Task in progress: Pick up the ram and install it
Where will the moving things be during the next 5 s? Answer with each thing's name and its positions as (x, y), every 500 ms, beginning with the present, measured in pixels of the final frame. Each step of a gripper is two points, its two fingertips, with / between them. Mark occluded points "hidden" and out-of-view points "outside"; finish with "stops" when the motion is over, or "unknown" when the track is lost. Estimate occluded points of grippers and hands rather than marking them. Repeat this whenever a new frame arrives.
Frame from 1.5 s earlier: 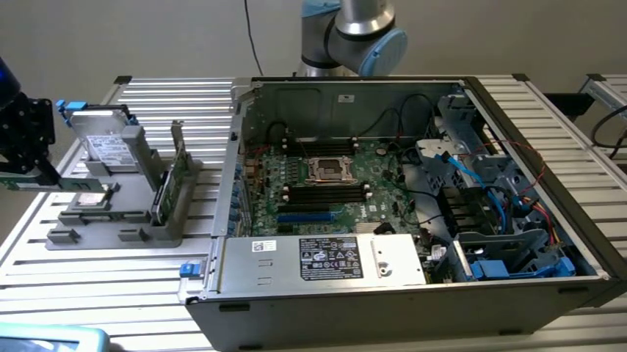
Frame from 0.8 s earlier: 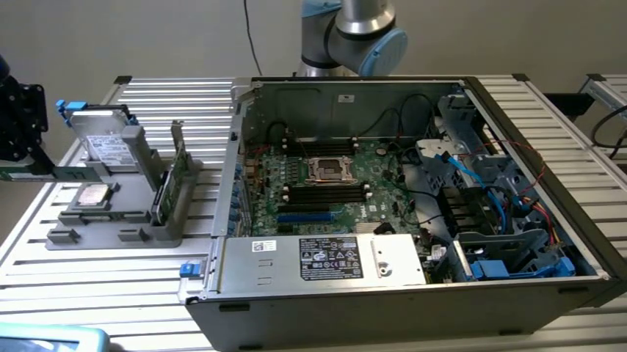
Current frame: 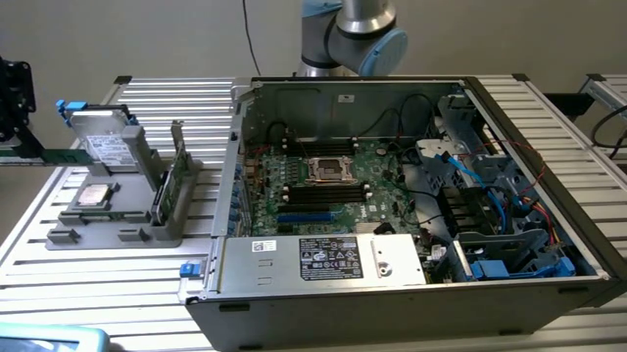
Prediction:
green RAM stick: (31, 156) (39, 149) (47, 141) (56, 133) (72, 126) (91, 125) (111, 125) (130, 125) (150, 126) (170, 127) (190, 128)
gripper: (33, 155)/(32, 156) (38, 148)/(36, 150) (46, 140)/(45, 141) (58, 130)/(57, 131) (74, 122)/(73, 124) (94, 121)/(93, 122) (114, 120)/(114, 122) (135, 121)/(134, 122) (155, 122)/(154, 124) (175, 123)/(174, 125) (195, 124)/(195, 126)

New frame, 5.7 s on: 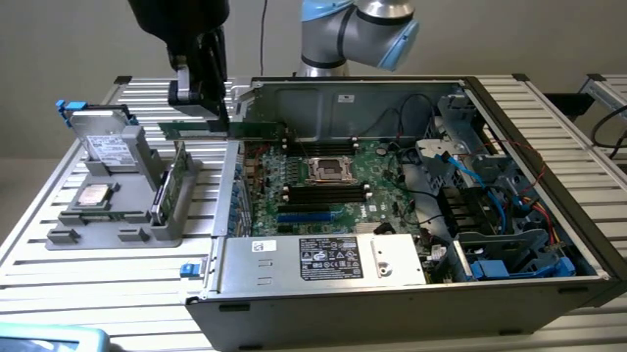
green RAM stick: (218, 130) (237, 131) (257, 133) (278, 134) (299, 136) (317, 140) (335, 143) (348, 141) (347, 134) (344, 132) (337, 132)
gripper: (223, 126)/(222, 128) (243, 127)/(243, 129) (263, 128)/(263, 130) (283, 130)/(283, 131) (302, 131)/(302, 132) (321, 134)/(321, 136) (339, 137)/(339, 139) (352, 134)/(352, 136) (350, 129)/(350, 130) (345, 127)/(345, 128) (339, 127)/(339, 129)

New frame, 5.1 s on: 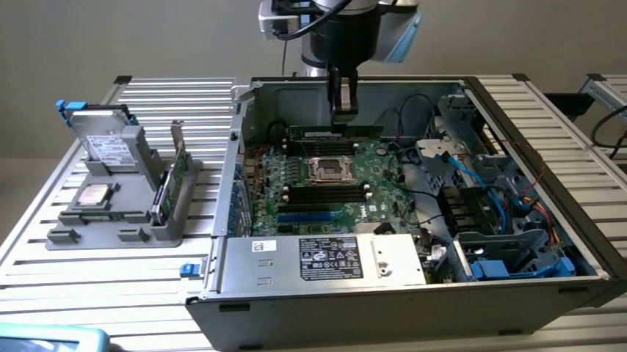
green RAM stick: (336, 132) (331, 133) (328, 133) (328, 133) (328, 133) (328, 133) (328, 137) (328, 142) (328, 148) (328, 153) (328, 155)
gripper: (337, 127)/(338, 129) (331, 128)/(331, 129) (330, 128)/(330, 130) (330, 128)/(330, 130) (330, 128)/(330, 130) (330, 128)/(330, 130) (329, 131)/(330, 133) (330, 138)/(330, 139) (330, 144)/(330, 146) (330, 149)/(330, 150) (329, 151)/(330, 152)

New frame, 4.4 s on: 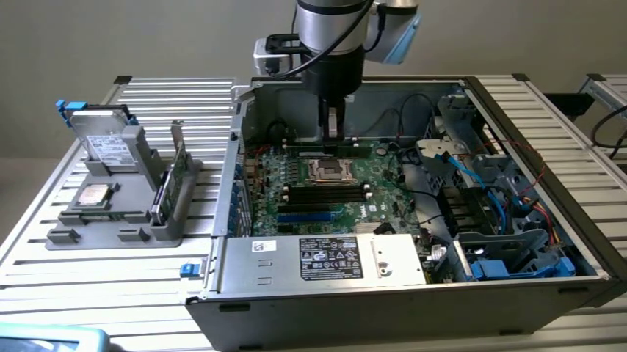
green RAM stick: (328, 153) (328, 155) (328, 158) (327, 162) (328, 167) (328, 171) (328, 175) (329, 178) (329, 181) stops
gripper: (330, 148)/(330, 150) (329, 150)/(330, 152) (329, 154)/(329, 156) (329, 159)/(329, 160) (329, 164)/(329, 165) (329, 168)/(329, 169) (329, 171)/(329, 173) (330, 174)/(330, 176) (331, 177)/(331, 178) stops

